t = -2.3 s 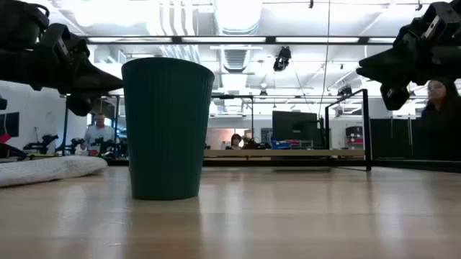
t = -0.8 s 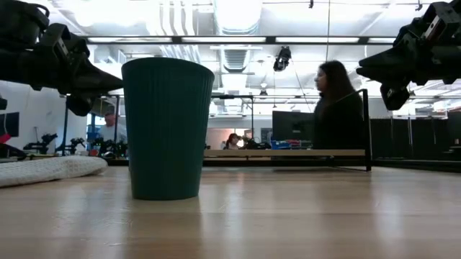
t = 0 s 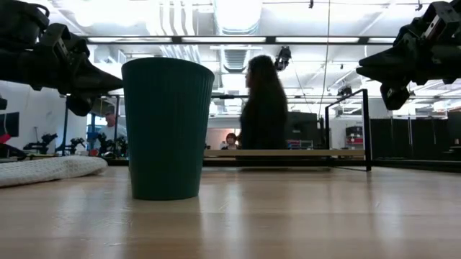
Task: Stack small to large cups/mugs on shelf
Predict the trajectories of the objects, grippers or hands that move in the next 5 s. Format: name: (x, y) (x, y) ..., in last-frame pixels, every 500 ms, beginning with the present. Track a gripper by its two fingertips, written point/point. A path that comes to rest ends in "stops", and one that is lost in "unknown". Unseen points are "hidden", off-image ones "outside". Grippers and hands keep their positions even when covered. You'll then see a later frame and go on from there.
robot's left gripper: (121, 90)/(121, 90) (123, 83)/(123, 83) (125, 70)/(125, 70) (123, 2)/(123, 2) outside outside outside outside outside outside outside
robot's right gripper: (358, 66)/(356, 71) (358, 65)/(357, 72) (363, 20)/(360, 27) outside outside outside outside/(358, 1) outside/(423, 15) outside outside outside

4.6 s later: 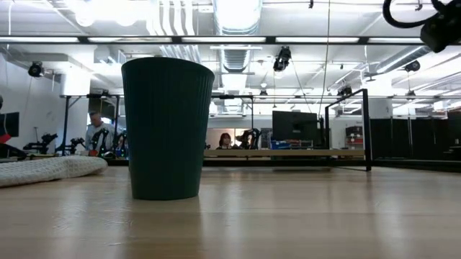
gray mug: hidden hidden hidden hidden hidden hidden hidden (317, 67) (315, 100) (315, 115) (315, 120)
robot's right gripper: outside outside outside outside outside (438, 52)/(438, 53) (344, 29)/(344, 29) (325, 66)/(325, 66) (321, 99)/(321, 99) (324, 112)/(324, 112) (320, 117)/(320, 117)

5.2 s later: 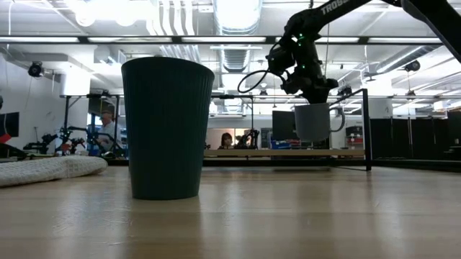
gray mug: (315, 122) (315, 125) (316, 128) (316, 130) (308, 131) (310, 130) (313, 130) (315, 130) (319, 129) stops
robot's right gripper: (320, 117)/(320, 117) (324, 121)/(324, 121) (325, 123)/(326, 123) (321, 124)/(322, 124) (308, 125)/(309, 125) (318, 124)/(318, 124) (316, 124)/(316, 124) (318, 128)/(318, 128) stops

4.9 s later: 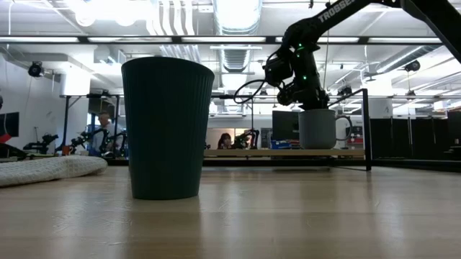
robot's left gripper: outside outside outside outside outside outside (169, 5)/outside (168, 31)/(165, 14) (129, 61)/(125, 47) (112, 80)/(109, 72) (111, 83)/(107, 76)
robot's right gripper: (318, 130)/(320, 129) (313, 131)/(316, 130) (309, 128)/(312, 127) (317, 119)/(319, 119) (313, 104)/(317, 104) (313, 36)/(317, 43) outside outside (244, 4)/(249, 19) (203, 34)/(212, 47) (201, 68)/(210, 79)

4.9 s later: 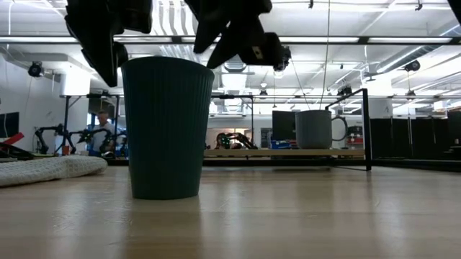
green ribbed cup: (167, 127) (167, 127) (173, 127) (190, 123) (221, 115) (252, 107) (261, 109) (256, 117) (260, 124) stops
robot's right gripper: (201, 57)/(210, 69) (200, 86)/(209, 95) (204, 92)/(213, 101) (211, 101)/(211, 101) (245, 85)/(245, 85) (263, 79)/(263, 79) (268, 90)/(268, 90) (263, 101)/(263, 101) (264, 110)/(264, 110) (269, 112)/(269, 112) (268, 114)/(272, 114)

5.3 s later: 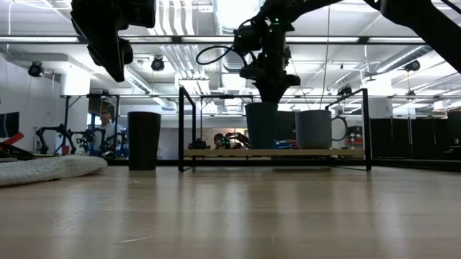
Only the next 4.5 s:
tall black cup: (143, 140) (143, 140) (143, 140) (143, 140) (143, 141) (143, 141) (143, 141) (141, 141) (140, 118) (160, 74)
robot's left gripper: (118, 78)/(115, 70) (110, 69)/(108, 62) (139, 65)/(142, 63) (147, 90)/(149, 88) (149, 105)/(151, 105) (146, 109)/(149, 109) (143, 113)/(146, 112) (148, 112)/(148, 112) (143, 93)/(143, 93) (163, 44)/(163, 44)
robot's right gripper: (267, 111)/(271, 111) (269, 82)/(272, 83) (270, 21)/(273, 24) outside outside outside stops

